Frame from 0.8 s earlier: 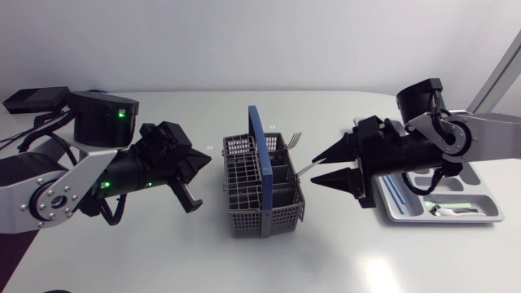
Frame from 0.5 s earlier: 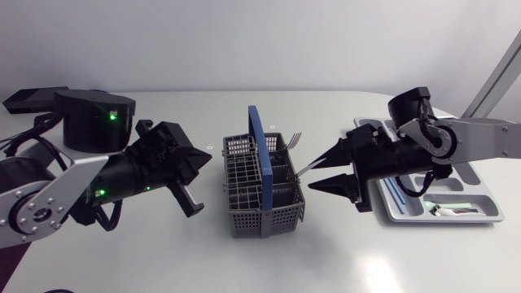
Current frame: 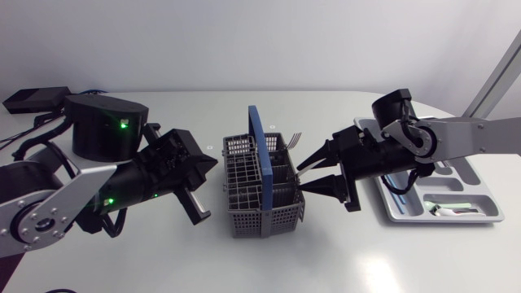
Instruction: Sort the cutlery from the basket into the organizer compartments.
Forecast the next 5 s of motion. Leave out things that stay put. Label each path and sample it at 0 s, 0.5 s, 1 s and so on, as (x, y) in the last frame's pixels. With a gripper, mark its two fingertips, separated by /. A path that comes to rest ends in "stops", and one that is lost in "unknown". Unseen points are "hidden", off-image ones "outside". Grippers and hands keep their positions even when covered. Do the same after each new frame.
silver table knife: (297, 176) (296, 175) (292, 172) (289, 155) (316, 119) (393, 86) (451, 106) (467, 123) (484, 140) (471, 144) (457, 149)
robot's left gripper: (216, 168)/(217, 169) (217, 169)/(218, 170) (215, 168)/(216, 169) (212, 170)/(212, 171) (206, 174)/(206, 175) stops
robot's right gripper: (297, 190)/(297, 170) (288, 184)/(288, 173) (285, 171)/(285, 171) (277, 156)/(277, 156) (301, 115)/(301, 115) (383, 92)/(383, 92) (453, 105)/(453, 105) (473, 125)/(473, 125) (479, 138)/(479, 138) (465, 144)/(465, 144) (451, 147)/(451, 147)

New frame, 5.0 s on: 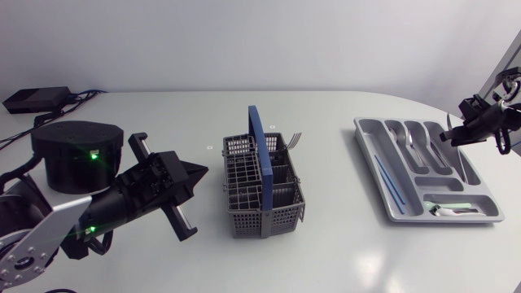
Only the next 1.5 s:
silver table knife: (457, 149) (454, 154) (450, 159) (450, 159)
robot's right gripper: (451, 147)/(451, 147) (437, 147)/(442, 146) (410, 123)/(422, 119) (338, 152)/(348, 144)

